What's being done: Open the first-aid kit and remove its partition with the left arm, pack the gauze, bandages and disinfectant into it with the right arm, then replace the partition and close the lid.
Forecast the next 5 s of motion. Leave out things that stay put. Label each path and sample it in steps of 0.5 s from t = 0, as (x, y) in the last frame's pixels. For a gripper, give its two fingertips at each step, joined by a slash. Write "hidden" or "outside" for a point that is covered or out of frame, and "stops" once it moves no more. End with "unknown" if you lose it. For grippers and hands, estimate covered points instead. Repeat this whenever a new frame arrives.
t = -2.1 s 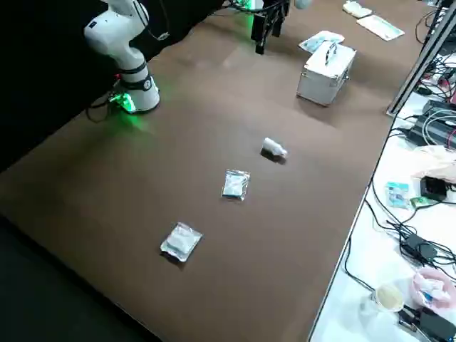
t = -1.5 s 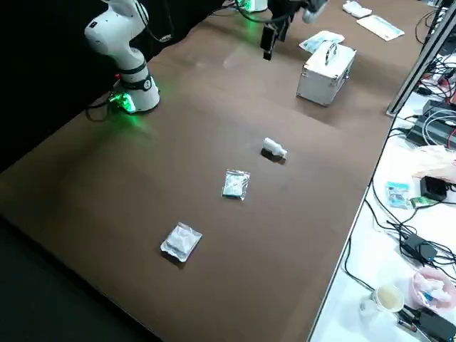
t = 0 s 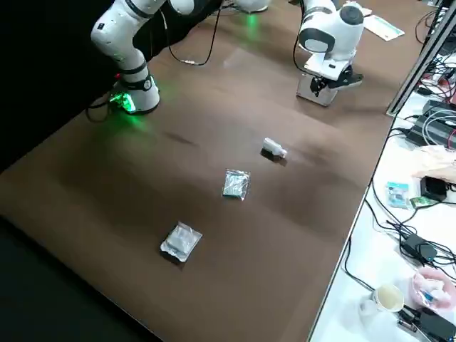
robot's left gripper: outside outside (347, 12)/(329, 7) (350, 23)/(330, 20) (346, 32)/(327, 29) (347, 37)/(327, 36) (343, 43)/(324, 41) (341, 46)/(323, 44) (338, 48)/(324, 46) (335, 49)/(328, 48) (333, 49)/(330, 49)

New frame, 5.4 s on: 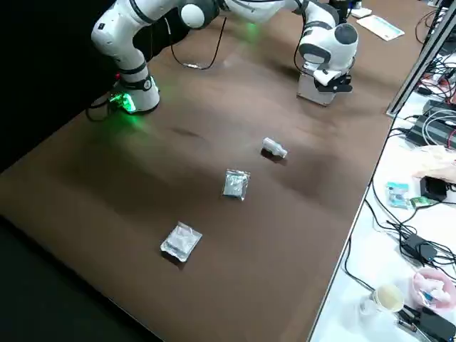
silver first-aid case: (326, 73) (326, 73) (326, 72) (326, 72) (326, 70) (326, 69) (325, 68) (324, 66) (324, 65) stops
robot's left gripper: (333, 49)/(330, 49) (333, 48)/(330, 48) (331, 42)/(328, 42) (328, 38)/(325, 38) (324, 36)/(322, 35) (318, 33)/(315, 32) (315, 33)/(312, 32) (305, 36)/(300, 34) (302, 34)/(293, 28) (299, 26)/(287, 18) (303, 6)/outside

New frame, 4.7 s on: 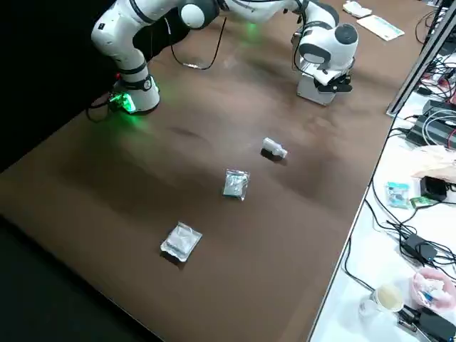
robot's left gripper: (299, 20)/(287, 11) outside outside outside outside (354, 10)/(354, 6) (344, 30)/(348, 23) (340, 38)/(344, 32) (334, 50)/(338, 43) (330, 58)/(334, 51) (327, 61)/(332, 54)
robot's right gripper: (322, 90)/(335, 90) (322, 90)/(335, 90) (321, 90)/(336, 90) (325, 91)/(341, 91) (322, 89)/(338, 90) (315, 81)/(333, 77) (310, 78)/(329, 68) (296, 89)/(309, 73) (283, 123)/(295, 107) (279, 136)/(290, 120) (272, 149)/(284, 134)

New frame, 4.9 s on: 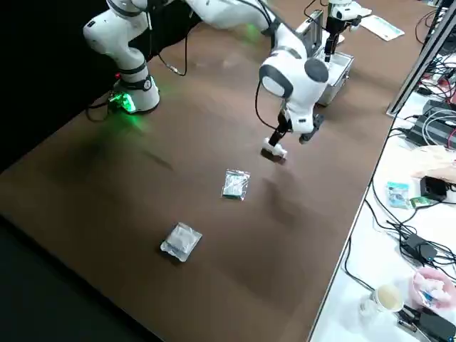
white partition tray: (328, 69) (328, 69) (328, 69) (328, 69) (328, 69) (328, 69) (328, 69) (328, 69) (328, 69) (332, 63) (340, 51)
small white bottle: (274, 148) (274, 148) (274, 148) (274, 148) (274, 148) (274, 148) (274, 148) (275, 148) (275, 147) (279, 141) (287, 130)
robot's left gripper: (328, 60)/(332, 53) (327, 63)/(331, 56) (327, 63)/(330, 58) (327, 64)/(330, 59) (327, 64)/(329, 60) (325, 64)/(329, 60) (322, 64)/(326, 60) (323, 63)/(325, 62) (324, 62)/(325, 62) (325, 62)/(325, 61) (332, 48)/(332, 48)
robot's right gripper: (273, 145)/(285, 130) (269, 150)/(281, 136) (269, 152)/(280, 139) (268, 152)/(280, 139) (269, 152)/(280, 140) (268, 153)/(280, 141) (268, 153)/(279, 141) (269, 153)/(279, 141) (270, 151)/(278, 142) stops

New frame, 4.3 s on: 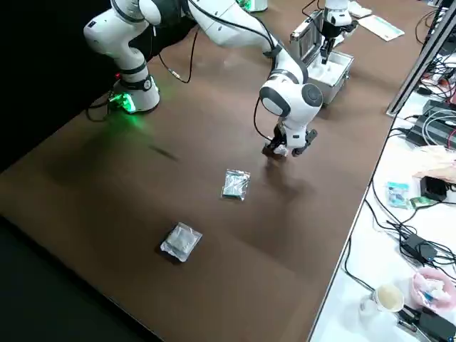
white partition tray: (328, 69) (336, 56) (344, 44) (352, 31) (370, 19) (388, 6) (386, 22) (382, 39) (378, 45) (374, 50) (370, 55)
small white bottle: (276, 147) (283, 135) (291, 123) (299, 111) (312, 89) (325, 66) (324, 69) (322, 74) hidden hidden hidden
robot's left gripper: (325, 62)/(325, 62) (327, 58)/(327, 58) (334, 39)/(335, 39) (351, 22)/(352, 21) outside outside (388, 9)/(388, 9) (382, 30)/(382, 30) (372, 44)/(373, 44) (371, 46)/(372, 45) (378, 36)/(381, 32)
robot's right gripper: (271, 150)/(277, 143) (271, 150)/(276, 143) (277, 145)/(282, 138) (295, 112)/(301, 106) (307, 80)/(313, 75) (320, 69)/(326, 64) (319, 78)/(325, 72) (318, 78)/(328, 68) (316, 78)/(327, 68) (315, 86)/(328, 78) (288, 124)/(301, 115)

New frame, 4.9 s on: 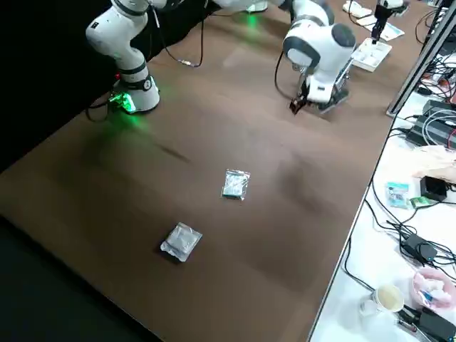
clear bandage packet: (236, 185) (236, 185) (236, 185) (236, 185) (235, 185) (254, 160) (275, 132) (297, 104) (315, 76) (334, 49) (326, 69)
robot's left gripper: (377, 39)/(379, 36) outside outside outside outside outside stops
robot's right gripper: (292, 118)/(304, 109) (266, 161)/(274, 149) (252, 195)/(256, 181) (238, 199)/(240, 185) (230, 193)/(231, 186) (231, 190)/(231, 190) (253, 163)/(253, 163) (295, 95)/(295, 95) (322, 59)/(322, 59) (330, 43)/(330, 43) (322, 60)/(324, 58)

